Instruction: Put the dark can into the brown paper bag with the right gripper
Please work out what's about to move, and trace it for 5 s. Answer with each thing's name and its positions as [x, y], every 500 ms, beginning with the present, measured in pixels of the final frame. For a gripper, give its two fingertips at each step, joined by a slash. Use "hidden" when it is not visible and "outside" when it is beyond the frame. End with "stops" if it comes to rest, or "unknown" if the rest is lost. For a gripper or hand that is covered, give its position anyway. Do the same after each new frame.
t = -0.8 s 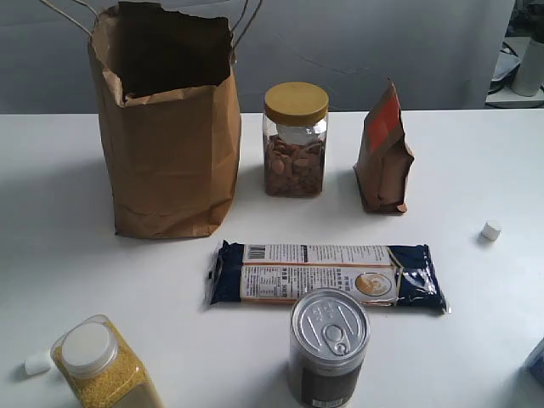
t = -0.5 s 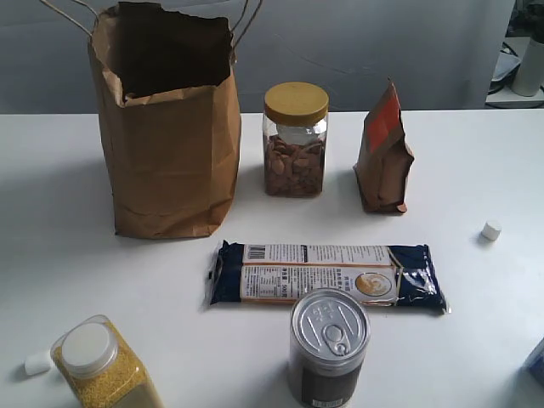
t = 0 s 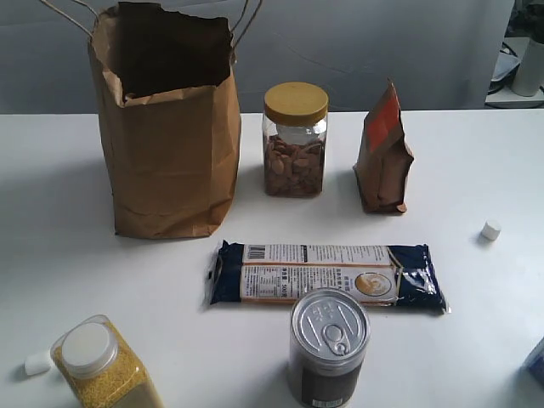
dark can with silver lid: [328, 349] [328, 349] [329, 348] [329, 347] [330, 346] [246, 184] [162, 21] hidden hidden hidden hidden
robot's right gripper: outside [370, 264]/[446, 252] [278, 310]/[377, 282] [275, 347]/[369, 313] [288, 348]/[356, 323] [214, 149]/[291, 133] outside [161, 22]/[225, 13] [161, 53]/[221, 44] [146, 28]/[213, 19] [220, 25]/[220, 25]

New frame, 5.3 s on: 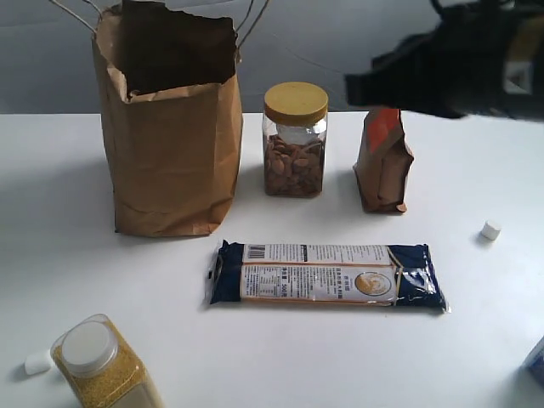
robot's right gripper: [374, 73]/[374, 73] [529, 182]/[529, 182] outside outside outside outside outside outside stops

